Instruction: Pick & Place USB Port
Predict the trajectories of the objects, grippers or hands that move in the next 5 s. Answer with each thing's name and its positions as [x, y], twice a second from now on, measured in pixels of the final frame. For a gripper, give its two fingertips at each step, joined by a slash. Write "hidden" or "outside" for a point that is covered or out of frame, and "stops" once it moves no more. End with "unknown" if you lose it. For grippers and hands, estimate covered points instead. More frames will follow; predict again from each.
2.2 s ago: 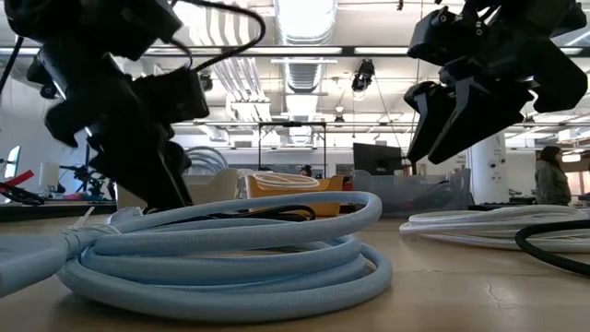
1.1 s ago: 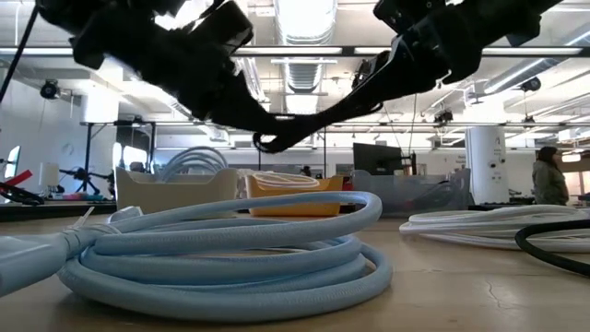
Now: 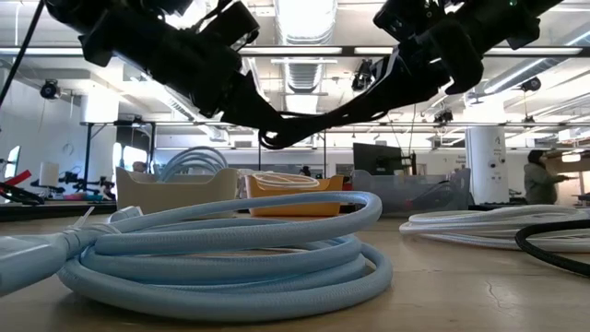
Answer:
black coiled cable: [322, 126] [355, 141] [388, 155] [411, 171] [413, 192] [413, 198] stops
black braided cable: [567, 247] [567, 247] [567, 247] [567, 247] [567, 247] [567, 247] [567, 247] [567, 248] [570, 250] [573, 252] [581, 244]
robot's right gripper: [353, 116]/[351, 116] [372, 132]/[371, 132] [426, 125]/[426, 124] [421, 160]/[420, 160] [422, 183]/[419, 180] [423, 174]/[420, 168] [421, 135]/[413, 138] [555, 105]/[511, 116] outside outside outside

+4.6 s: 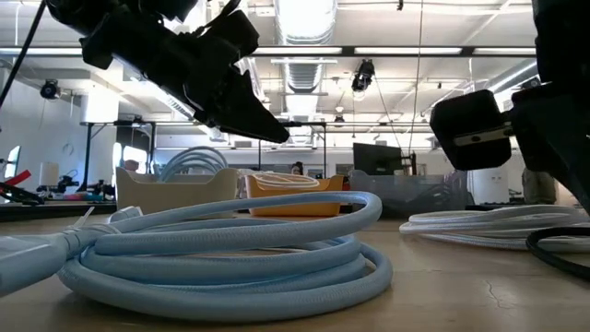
black braided cable: [573, 253] [583, 242] [463, 92] [407, 130] [408, 155] [409, 180] [409, 190] stops
light blue coiled cable: [217, 258] [217, 258] [217, 258] [217, 258] [217, 258] [217, 258] [217, 258] [217, 258] [214, 259] [215, 249] [246, 205]
robot's left gripper: [282, 139]/[287, 136] [282, 139]/[287, 136] [283, 138]/[287, 135] [283, 138]/[288, 135] [283, 138]/[288, 135] [283, 138]/[288, 135] [282, 139]/[288, 134] [289, 136]/[290, 122] [302, 197]/[296, 186] [275, 240]/[267, 241] [288, 197]/[288, 197]
robot's right gripper: outside outside [490, 89]/[489, 89] [426, 120]/[426, 120] [426, 162]/[426, 161] [417, 170]/[415, 168] [417, 162]/[413, 157] [408, 145]/[406, 141] stops

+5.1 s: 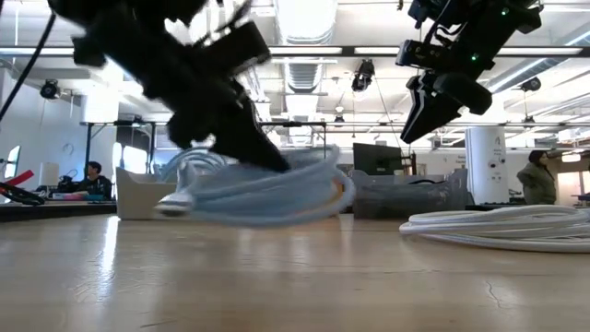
light blue coiled cable: [260, 189] [233, 106] [207, 122] [190, 154] [186, 166] [189, 169] [191, 171] stops
light blue coiled cable: hidden hidden hidden hidden hidden hidden hidden hidden hidden [572, 160] [495, 162]
white coiled cable: [505, 229] [505, 229] [505, 229] [505, 229] [505, 229] [505, 229] [505, 229] [505, 229] [504, 229] [493, 228] [490, 228]
robot's left gripper: [287, 168]/[287, 169] [227, 85]/[228, 86] [197, 96]/[199, 97] [173, 131]/[176, 133] [168, 143]/[178, 150] [176, 154]/[188, 160] [185, 139]/[197, 144] [194, 131]/[206, 134] [196, 134]/[208, 137] [217, 131]/[229, 128] [255, 103]/[263, 91]
robot's right gripper: [406, 142]/[403, 140] [399, 137]/[397, 136] [399, 137]/[397, 136] [396, 136]/[395, 135] [398, 134]/[393, 133] [477, 152]/[464, 155] outside/[568, 187] outside outside outside [419, 96]/[418, 95]

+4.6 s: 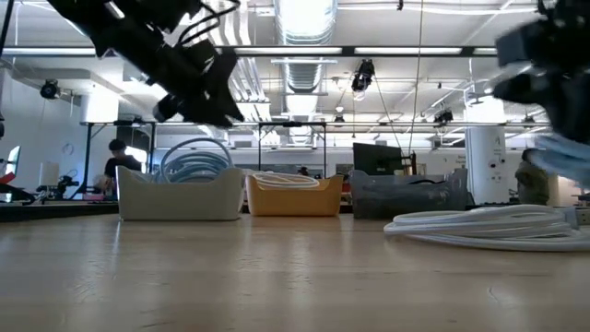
light blue coiled cable: [572, 160] [476, 162] [381, 164] [307, 166] [317, 169] [318, 169] [309, 167] [304, 169] [300, 170] [296, 172] [280, 131]
robot's left gripper: [227, 125]/[239, 120] [256, 104]/[264, 92] [275, 99]/[280, 84] [279, 134]/[286, 122] [279, 137]/[287, 127] [276, 142]/[284, 132] [278, 141]/[286, 131] [281, 137]/[282, 136] [278, 142]/[279, 140] [275, 144]/[276, 143] [267, 91]/[267, 89]
robot's right gripper: [576, 157]/[573, 158] [401, 96]/[400, 95] [328, 125]/[328, 124] [309, 132]/[309, 131] [315, 139]/[315, 138] [315, 139]/[315, 138] [307, 133]/[307, 132] [306, 131]/[306, 130] [306, 138]/[307, 132] [314, 121]/[315, 109] [372, 103]/[373, 95]

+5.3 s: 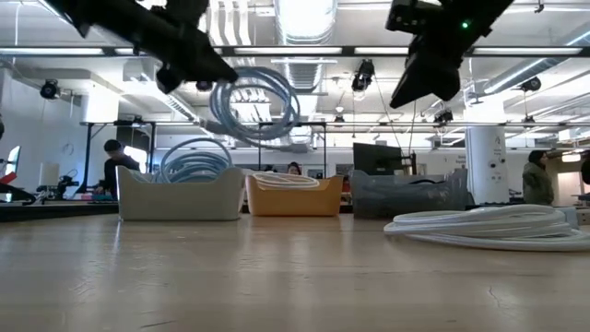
light blue coiled cable: [255, 106] [190, 115] [194, 144] [201, 150] [193, 164] [189, 173] stops
white coiled cable: [490, 228] [490, 228] [490, 228] [490, 228] [490, 228] [490, 226] [489, 217] [482, 214] [387, 155] [314, 120] [307, 146]
robot's left gripper: [235, 80]/[236, 79] [176, 84]/[177, 83] [176, 117]/[176, 116] [182, 120]/[182, 119] [164, 152]/[166, 151] [164, 127]/[175, 125] [170, 110]/[181, 107] [173, 116]/[183, 114] [178, 117]/[187, 114] stops
robot's right gripper: [392, 105]/[393, 99] [399, 109]/[400, 104] [396, 113]/[397, 107] [394, 113]/[396, 108] [394, 113]/[395, 109] [417, 153]/[409, 151] [462, 229]/[447, 224] [442, 227]/[437, 223] [372, 156]/[372, 155] [301, 82]/[301, 81] [303, 135]/[304, 135]

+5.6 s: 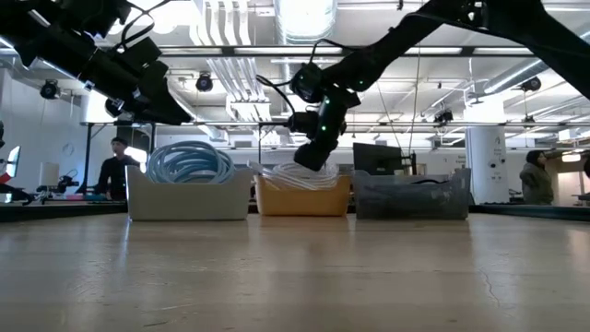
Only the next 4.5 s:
robot's left gripper: [177, 120]/[186, 117] [177, 121]/[186, 118] [171, 137]/[180, 133] [173, 134]/[183, 130] stops
robot's right gripper: [312, 167]/[313, 166] [299, 163]/[302, 160] [299, 166]/[299, 166] [283, 170]/[283, 168] [290, 181]/[290, 179] [293, 190]/[294, 189] [289, 181]/[289, 181] [292, 183]/[293, 182] [290, 181]/[290, 180] [286, 176]/[286, 176]

